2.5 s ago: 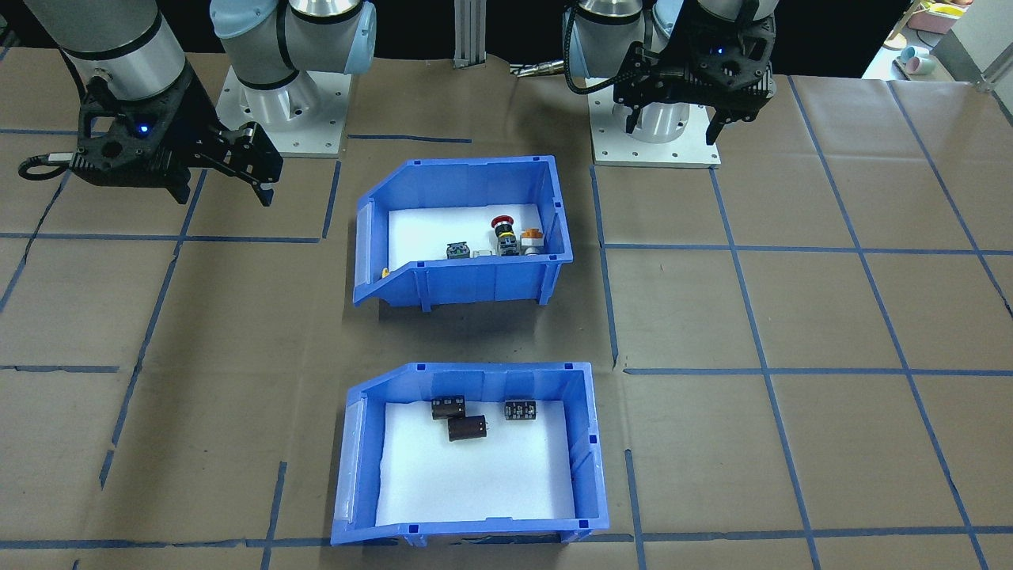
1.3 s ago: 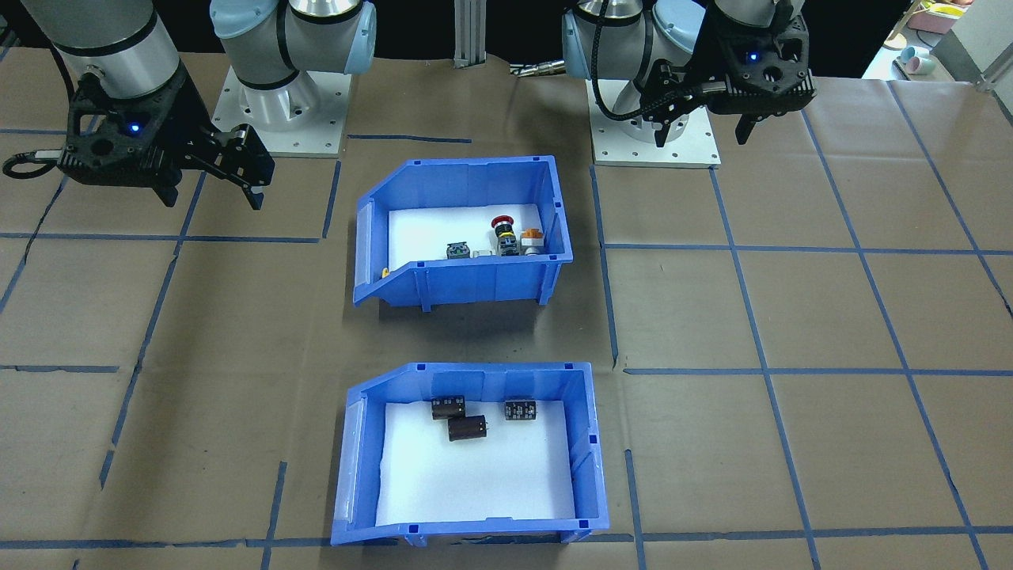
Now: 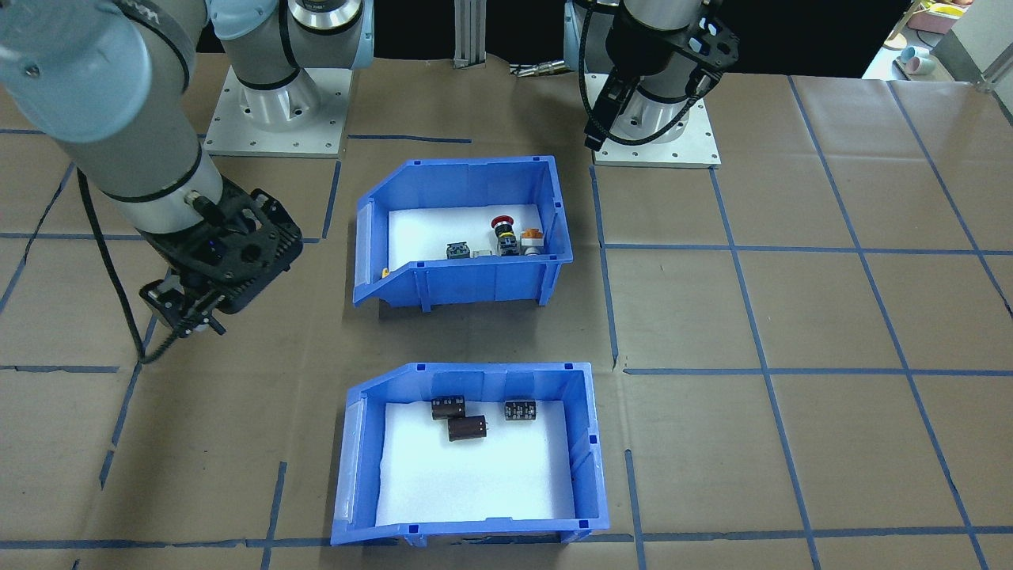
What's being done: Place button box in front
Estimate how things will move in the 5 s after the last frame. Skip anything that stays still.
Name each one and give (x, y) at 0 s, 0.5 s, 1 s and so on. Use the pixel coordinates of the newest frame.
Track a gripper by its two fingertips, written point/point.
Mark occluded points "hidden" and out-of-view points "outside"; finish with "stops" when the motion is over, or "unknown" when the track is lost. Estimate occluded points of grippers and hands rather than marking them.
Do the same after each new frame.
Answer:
blue bin with push buttons: (464, 234) (464, 234) (464, 234) (464, 234) (464, 234) (464, 231) (465, 223) (478, 211) (509, 229) (546, 279) (516, 353)
blue bin with black cylinders: (470, 453) (470, 453) (470, 453) (470, 453) (470, 453) (466, 452) (455, 452) (391, 459) (273, 465) (138, 461) (110, 418)
robot's left gripper: (617, 101)/(592, 145) (548, 90)/(544, 139) (511, 109)/(514, 154) (496, 117)/(502, 160) (475, 135)/(480, 177) (466, 159)/(469, 183) (469, 175)/(469, 175) (478, 165)/(478, 165) (509, 171)/(509, 171) (544, 226)/(544, 226) (517, 305)/(517, 306)
robot's right gripper: (283, 270)/(223, 328) (363, 315)/(339, 386) (446, 332)/(443, 401) (490, 344)/(495, 408) (499, 377)/(499, 412) (508, 384)/(508, 390) (499, 384)/(499, 389) (454, 381)/(454, 386) (339, 401)/(338, 407) (196, 380)/(194, 386) (149, 334)/(148, 339)

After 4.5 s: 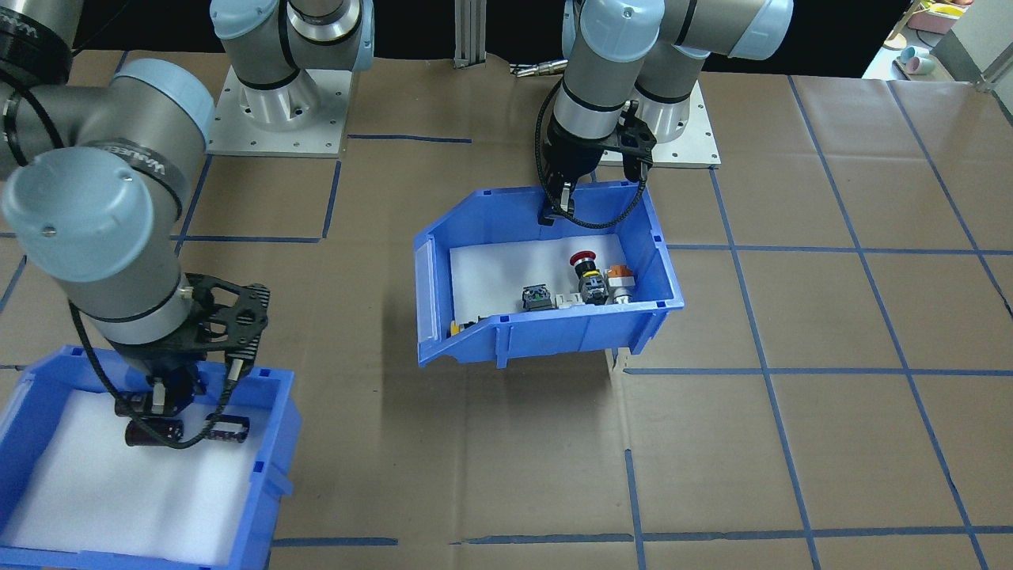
blue bin with push buttons: (548, 274) (518, 349) (487, 409) (457, 451) stops
blue bin with black cylinders: (139, 464) (112, 421) (97, 373) (96, 326) (119, 312) (197, 264) (258, 242) (323, 222) (360, 224) (388, 231) (417, 238)
robot's left gripper: (544, 222)/(544, 222) (520, 299)/(520, 301) (479, 368)/(478, 376) (479, 358)/(471, 405) (507, 328)/(497, 379) (611, 252)/(577, 297) (656, 196)/(601, 217) (701, 171)/(632, 167) (731, 134)/(661, 126) (741, 127)/(667, 121) (711, 136)/(636, 125)
robot's right gripper: (203, 383)/(201, 389) (150, 338)/(149, 343) (142, 278)/(141, 284) (140, 258)/(139, 263) (178, 228)/(177, 233) (238, 199)/(237, 204) (308, 183)/(307, 188) (369, 168)/(368, 173) (416, 169)/(416, 174) (440, 182)/(440, 190) (444, 161)/(448, 200)

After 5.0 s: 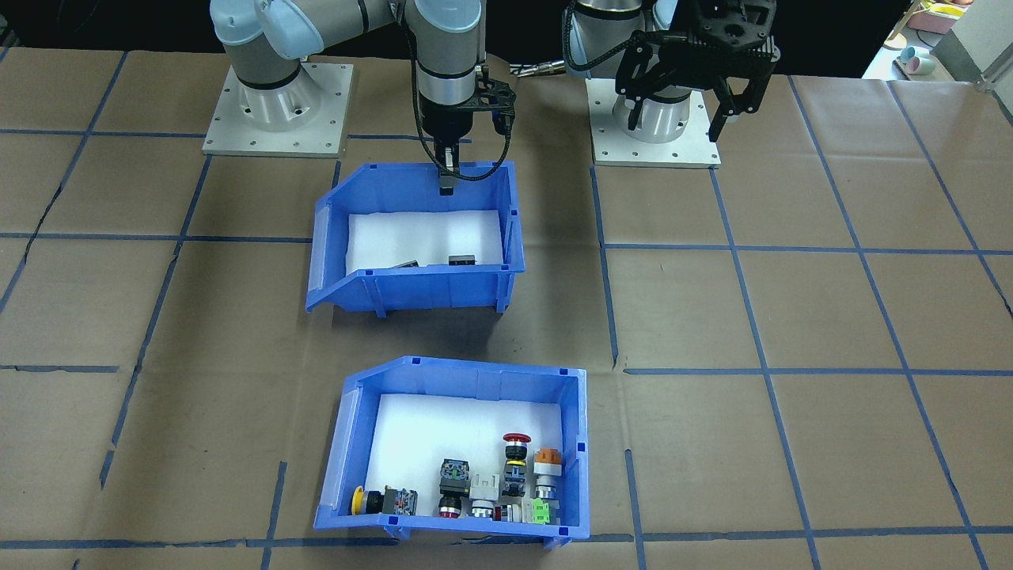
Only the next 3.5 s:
robot's left gripper: (709, 137)/(635, 126) (703, 144)/(631, 133) (705, 166)/(631, 155) (701, 176)/(628, 165) (701, 161)/(628, 150) (699, 153)/(626, 142) stops
robot's right gripper: (444, 161)/(448, 200) (437, 154)/(439, 191) (393, 152)/(380, 194) (306, 180)/(256, 219) (262, 196)/(182, 213) (246, 213)/(159, 215) (238, 217)/(159, 210) (238, 212)/(161, 202)

